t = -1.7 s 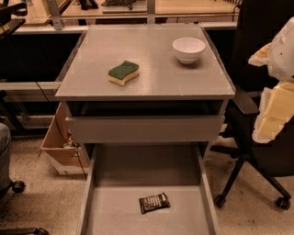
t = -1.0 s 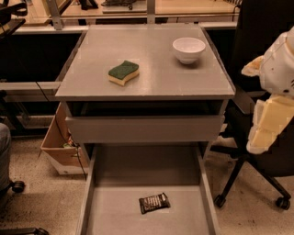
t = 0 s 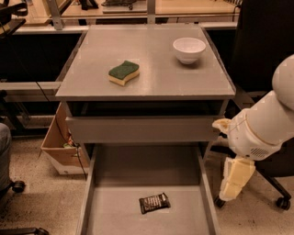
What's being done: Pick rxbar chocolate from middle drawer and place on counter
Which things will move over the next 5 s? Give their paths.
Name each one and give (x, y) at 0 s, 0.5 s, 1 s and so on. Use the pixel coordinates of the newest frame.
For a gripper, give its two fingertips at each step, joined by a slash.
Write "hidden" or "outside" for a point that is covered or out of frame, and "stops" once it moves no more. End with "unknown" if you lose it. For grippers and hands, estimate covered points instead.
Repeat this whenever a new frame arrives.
robot gripper with yellow fingers: (214, 124)/(225, 198) (194, 146)/(205, 217) (180, 156)/(189, 222) (170, 159)/(177, 222) (160, 162)/(164, 222) (156, 163)/(160, 222) (152, 164)/(155, 222) (147, 165)/(150, 221) (143, 166)/(145, 220) (141, 170)/(143, 221) (143, 177)/(144, 224)

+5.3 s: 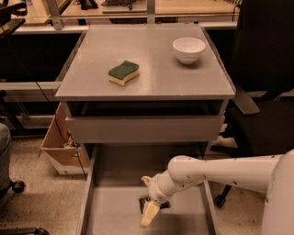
black rxbar chocolate bar: (154, 203) (154, 203) (154, 203) (155, 204) (157, 205) (159, 207) (159, 204) (161, 204) (162, 207) stops
robot gripper with yellow fingers: (142, 178)/(144, 225) (143, 180)/(143, 225) (147, 181)/(145, 223) (145, 188)/(144, 218) (143, 193)/(143, 209) (144, 199)/(143, 206) (145, 194)/(144, 202) (151, 190)/(150, 196) (155, 187)/(155, 191) (156, 185)/(156, 192) (154, 185)/(153, 200)

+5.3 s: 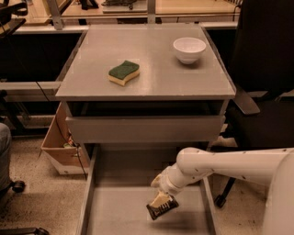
black rxbar chocolate bar: (162, 207) (162, 207) (162, 207) (162, 207) (162, 207) (163, 204) (164, 211) (158, 204) (158, 197) (164, 189) (173, 180)
robot gripper with yellow fingers: (152, 185)/(151, 206) (151, 179)/(153, 219) (151, 181)/(155, 227) (152, 184)/(158, 230) (154, 189)/(157, 227) (151, 193)/(153, 218) (150, 201)/(153, 219) (143, 195)/(146, 213) (144, 187)/(146, 204) (150, 178)/(151, 194) (160, 168)/(161, 184)

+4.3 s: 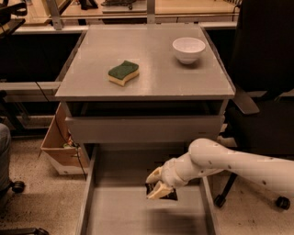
black rxbar chocolate bar: (161, 191) (170, 183) (179, 175) (180, 165) (182, 146) (187, 123) (195, 104) (201, 87) (198, 82) (193, 81) (187, 80)
robot gripper with yellow fingers: (147, 181)/(148, 198) (157, 171)/(158, 188) (166, 162)/(167, 178) (169, 151)/(169, 167) (172, 131)/(171, 147) (177, 108)/(175, 125) (183, 88)/(182, 105) (189, 71)/(188, 88) (185, 67)/(185, 84) (179, 68)/(179, 84) (172, 70)/(172, 86)

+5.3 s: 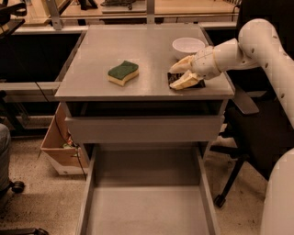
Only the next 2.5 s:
robot gripper with yellow fingers: (170, 71)/(171, 86) (169, 65)/(171, 89) (171, 55)/(176, 104) (180, 60)/(186, 109) (199, 61)/(202, 112) (217, 58)/(220, 112)

